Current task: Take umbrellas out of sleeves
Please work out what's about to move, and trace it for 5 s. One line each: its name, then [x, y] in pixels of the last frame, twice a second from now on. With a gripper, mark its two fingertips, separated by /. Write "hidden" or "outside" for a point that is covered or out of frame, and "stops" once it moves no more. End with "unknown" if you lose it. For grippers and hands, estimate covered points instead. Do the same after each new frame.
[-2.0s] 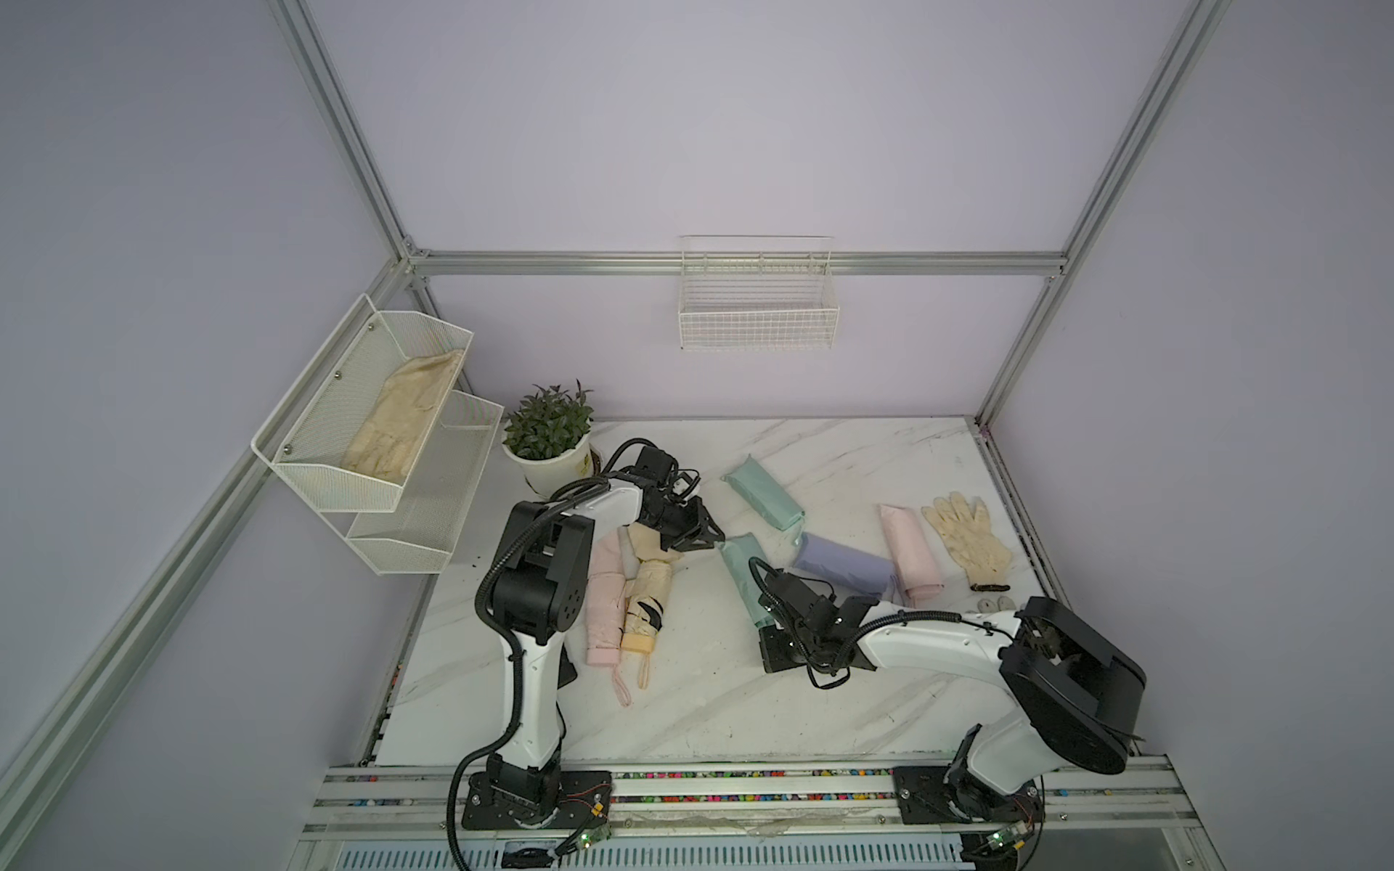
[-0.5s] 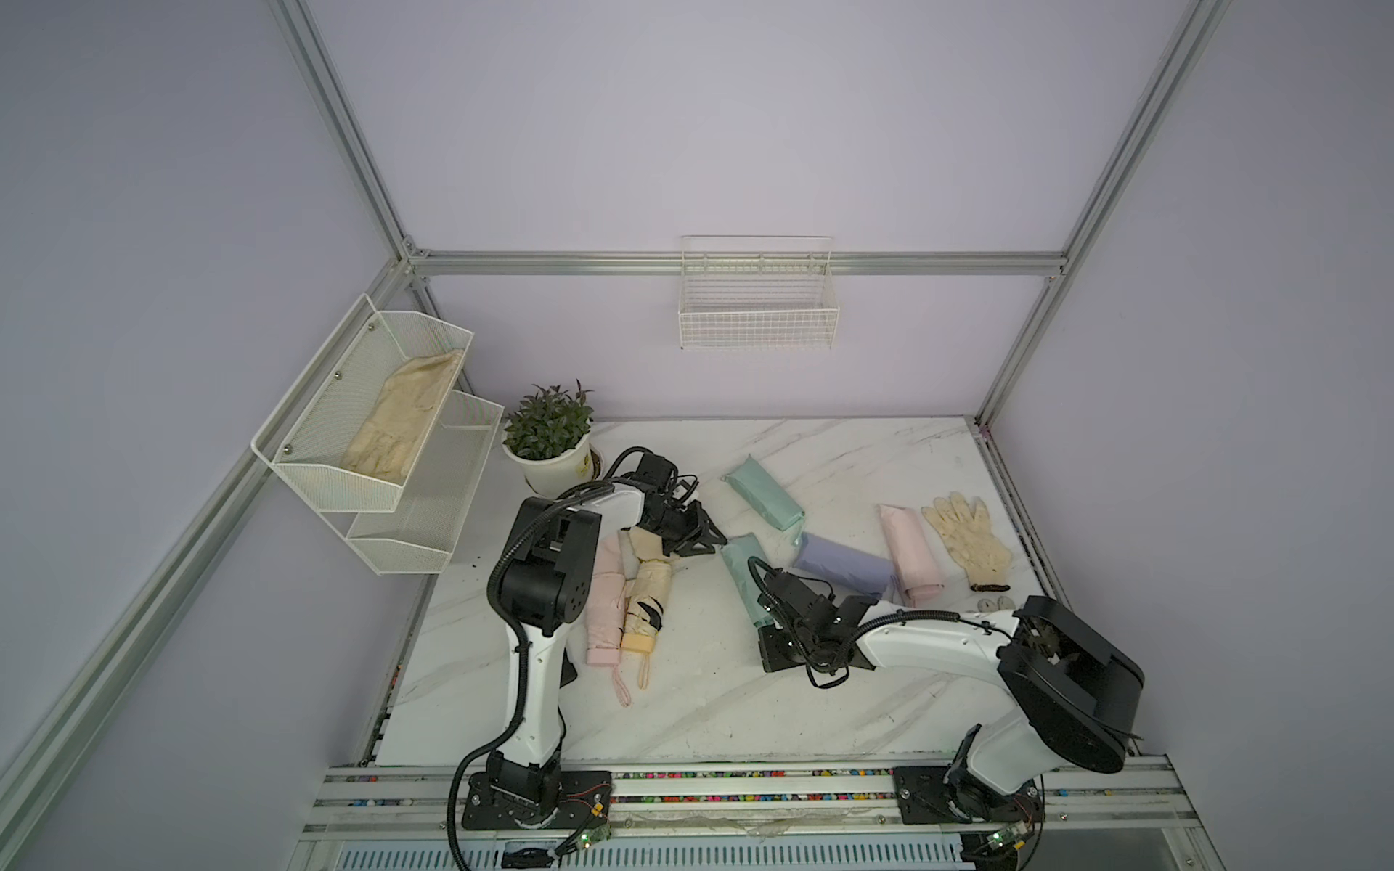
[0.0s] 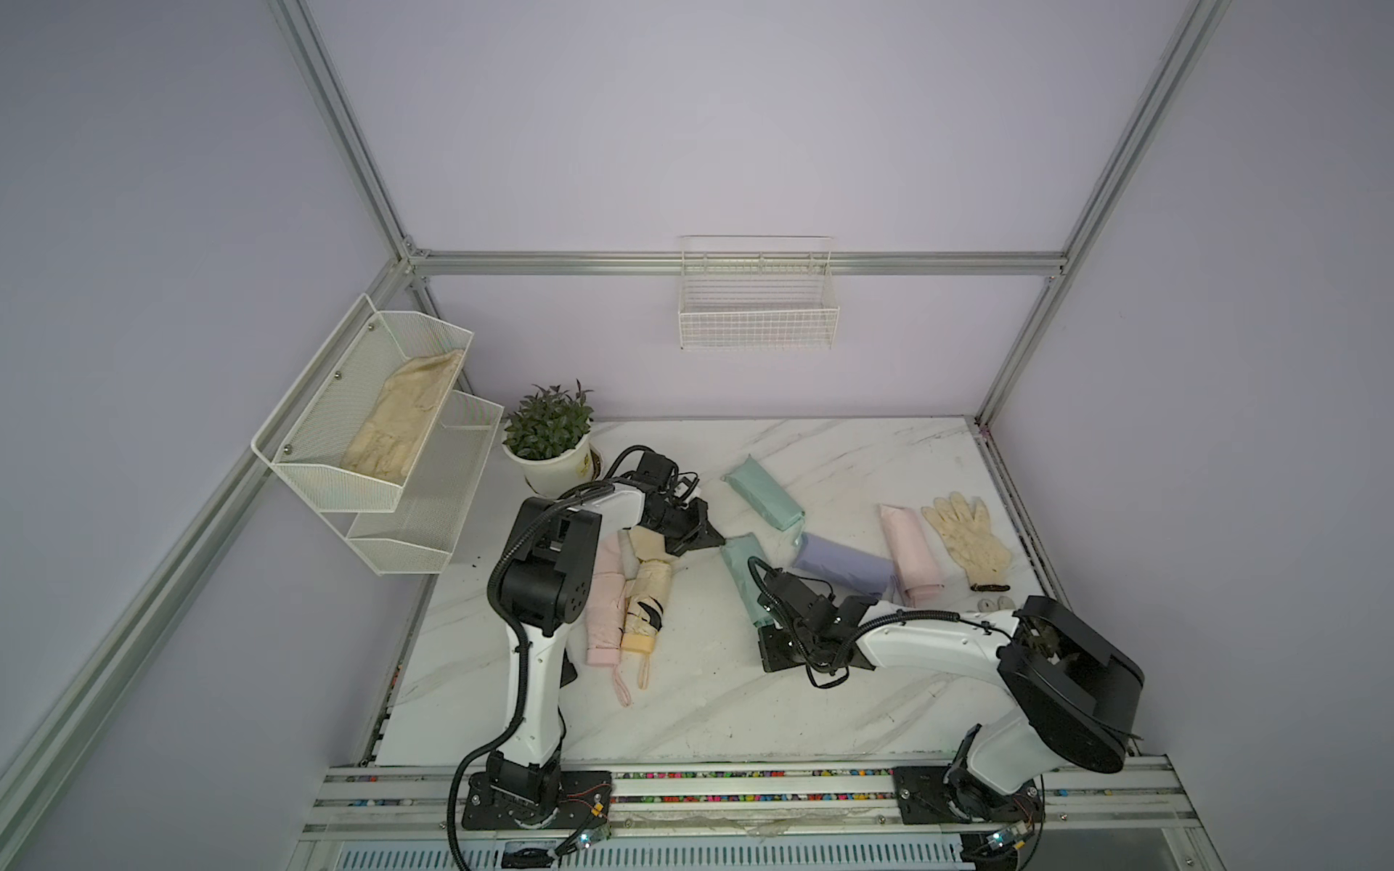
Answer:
mint green umbrella sleeve: [752, 579] [745, 575] [738, 568] [734, 564] [731, 561] stops
robot's left gripper: [724, 542]/[725, 542] [715, 534]/[716, 533] [708, 526]/[709, 525] [705, 523]/[706, 523] [703, 519]/[703, 518] stops

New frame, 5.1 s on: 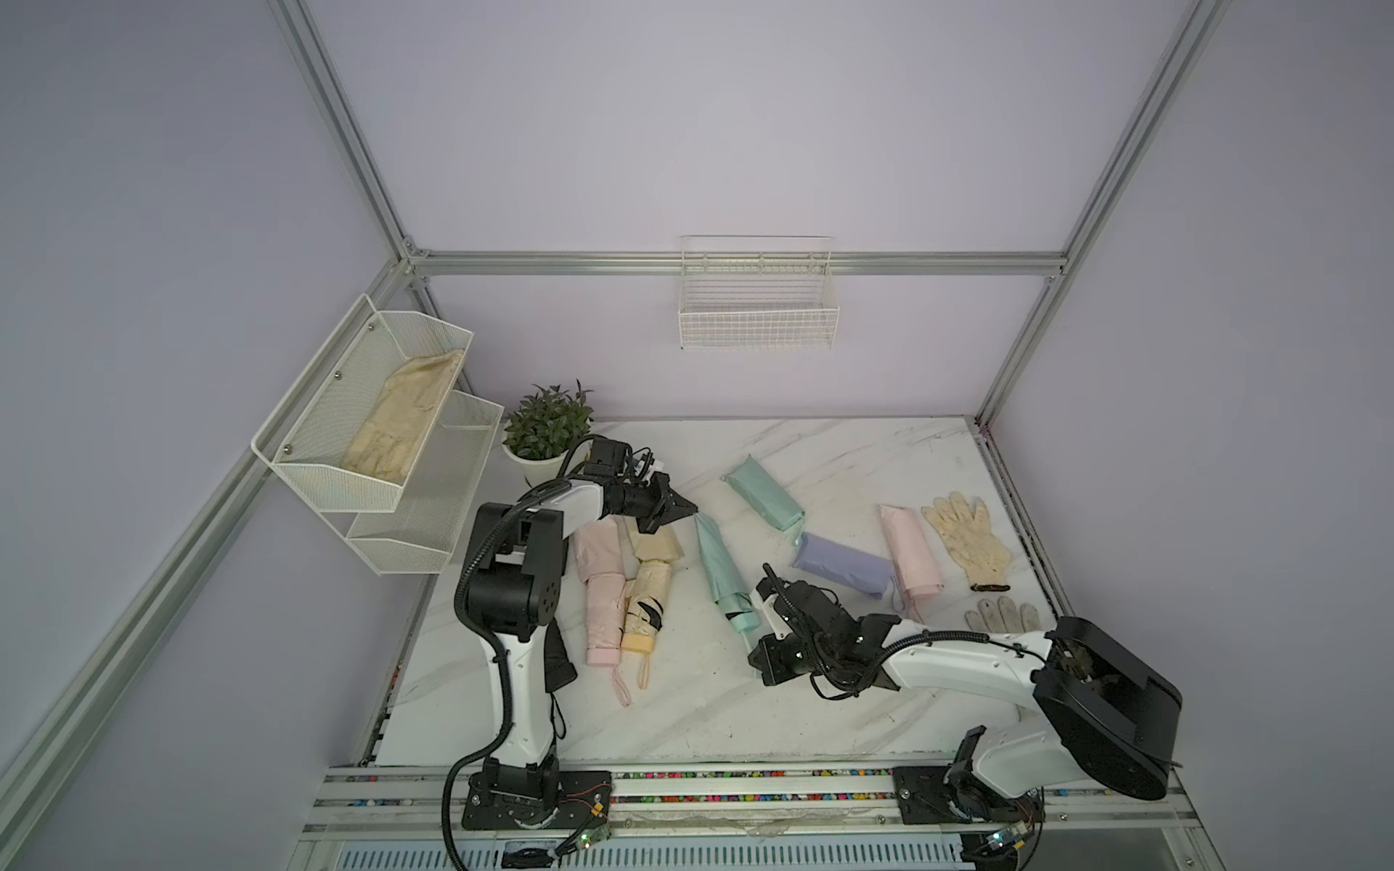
mint green folded umbrella: [736, 597] [734, 597] [733, 604] [736, 621] [734, 621] [732, 621] [733, 624] [736, 629] [736, 629] [736, 629] [738, 613]
mint green umbrella sleeve: [721, 557] [719, 557] [710, 557] [697, 544] [697, 538] [697, 516] stops
robot's left gripper: [695, 508]/[696, 507] [691, 508]/[692, 508] [686, 509]/[687, 508] [675, 496]/[676, 495] [676, 490]/[676, 489] [676, 467]/[677, 466] [678, 473]/[679, 473] [664, 469]/[680, 459] [657, 453]/[674, 444] [651, 460]/[667, 449] [648, 457]/[663, 445]
robot's right gripper: [750, 663]/[751, 663] [751, 664]/[751, 664] [752, 664]/[753, 664] [758, 677]/[759, 677] [754, 687]/[754, 687] [747, 684]/[748, 684] [761, 683]/[762, 682] [749, 697]/[764, 691] [732, 660]/[768, 645] [724, 642]/[764, 626] [726, 619]/[756, 613]

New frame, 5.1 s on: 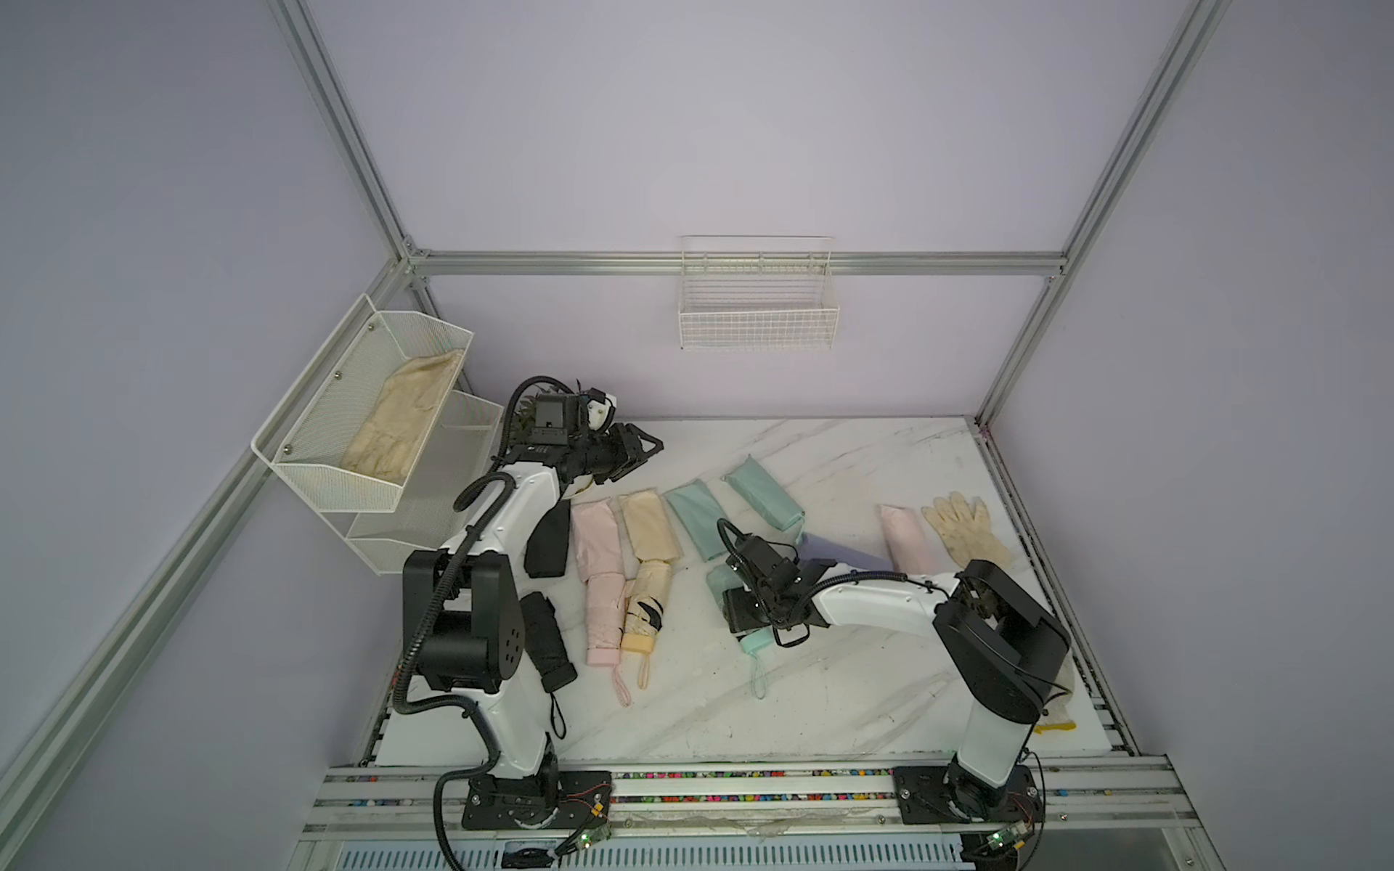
robot's left gripper: [648, 456]/[662, 445] [645, 453]/[660, 441] [639, 451]/[653, 439] [636, 453]/[650, 440] [637, 452]/[650, 439] [638, 453]/[651, 440] [638, 455]/[651, 442] [646, 459]/[659, 446] [690, 480]/[703, 469] stops
robot's right gripper: [726, 612]/[756, 606] [713, 606]/[759, 596] [643, 637]/[689, 628] [630, 629]/[677, 624] [648, 625]/[681, 623] [656, 630]/[685, 624] [685, 594]/[728, 589] [830, 524]/[869, 539] [844, 543]/[880, 559] [824, 550]/[868, 566] [814, 560]/[851, 575]

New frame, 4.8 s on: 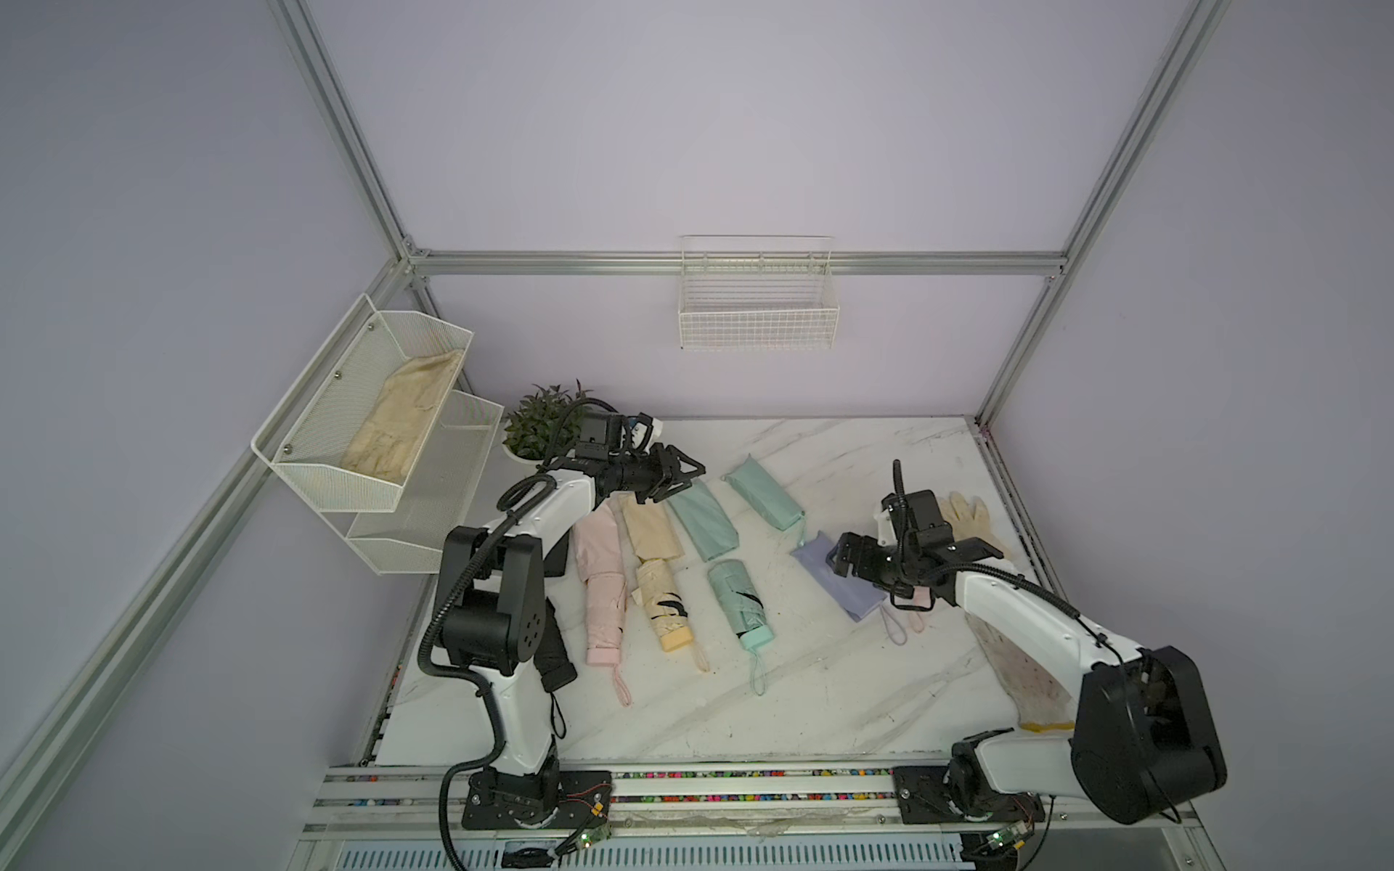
mint green umbrella in sleeve: [764, 494] [764, 494] [764, 494] [764, 494] [764, 494] [764, 492] [762, 490] [764, 491] [767, 497] [776, 519] [788, 544]
purple umbrella in sleeve: [839, 575] [842, 573] [847, 568] [855, 566] stops
robot's left gripper: [692, 482]/[704, 469] [692, 478]/[704, 466] [692, 477]/[705, 465] [692, 475]/[704, 462] [692, 470]/[704, 458] [693, 470]/[704, 458] [693, 469]/[705, 457] [694, 469]/[705, 456] [694, 469]/[706, 456] [697, 469]/[709, 457] [732, 493]/[745, 482]
robot's right gripper: [827, 559]/[869, 576] [780, 585]/[815, 598] [783, 545]/[823, 553] [784, 560]/[824, 568] [790, 542]/[835, 548] [760, 508]/[803, 510] [757, 510]/[794, 509] [769, 532]/[792, 532] [786, 547]/[788, 548] [795, 586]/[797, 586] [820, 617]/[822, 617]

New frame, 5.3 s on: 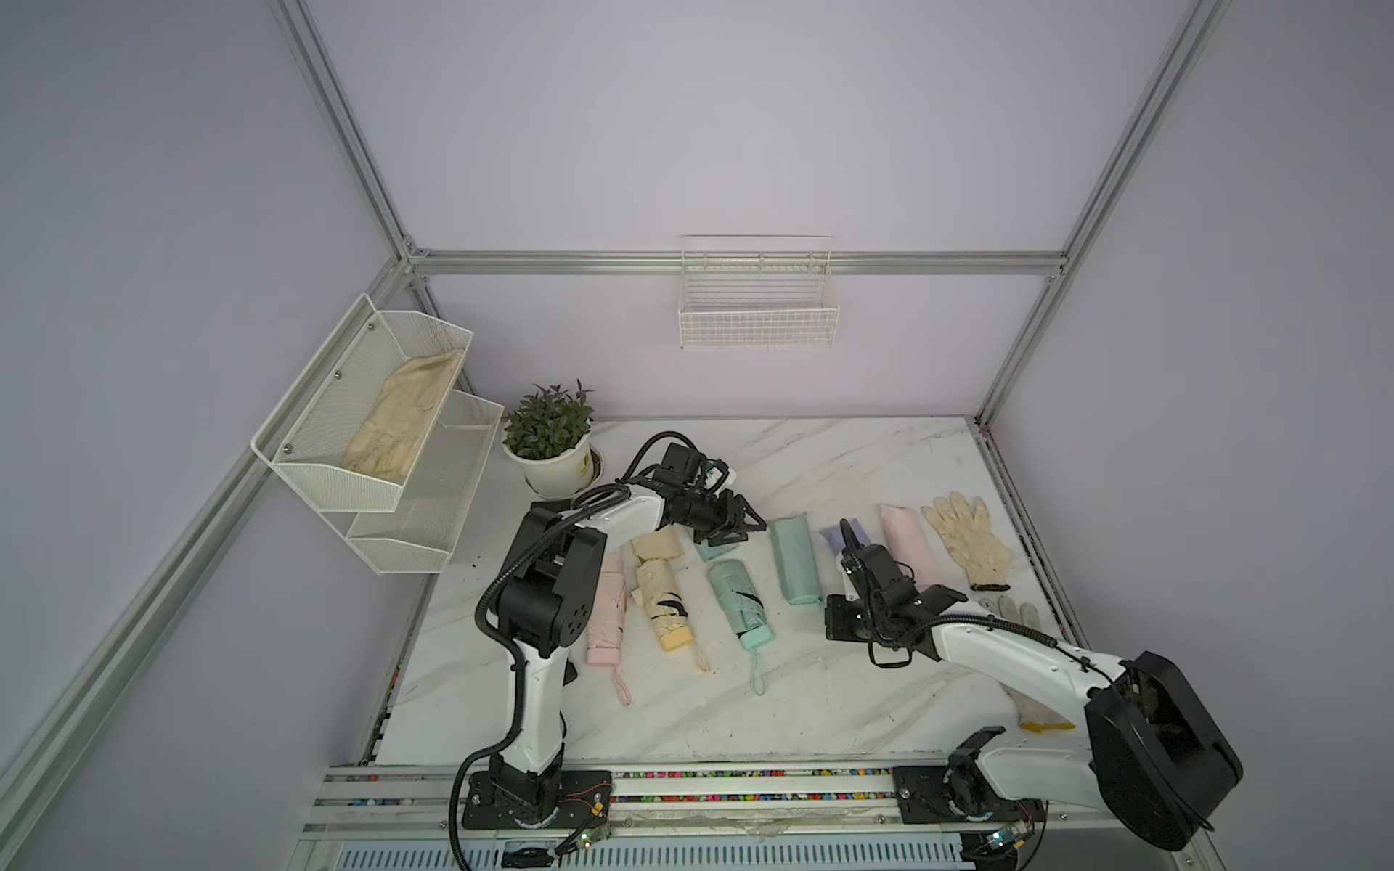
robot's left gripper: [748, 536]/[765, 526] [752, 527]/[770, 518] [764, 530]/[783, 521] [775, 529]/[791, 520] [779, 533]/[791, 527] [788, 525]/[789, 525] [775, 517]/[776, 516] [769, 508]/[770, 507] [758, 499]/[759, 498] stops

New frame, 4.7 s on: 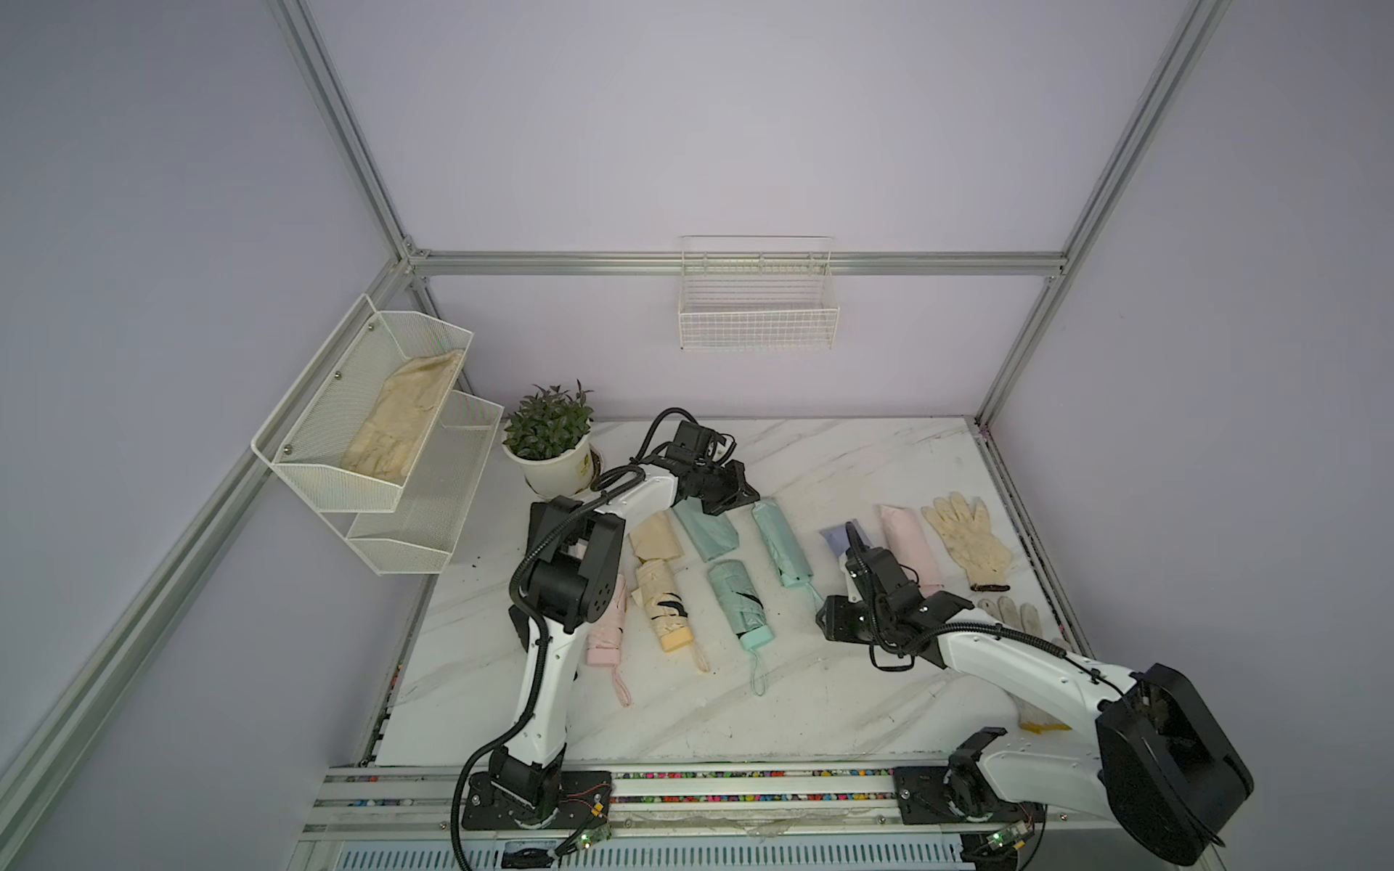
robot's right gripper: [816, 618]/[838, 621] [804, 609]/[830, 612] [808, 603]/[822, 604] [827, 612]/[828, 612] [829, 617]/[836, 618] [827, 609]/[841, 611] [836, 614]/[838, 614] [841, 622]/[842, 622] [845, 636]/[845, 636] stops

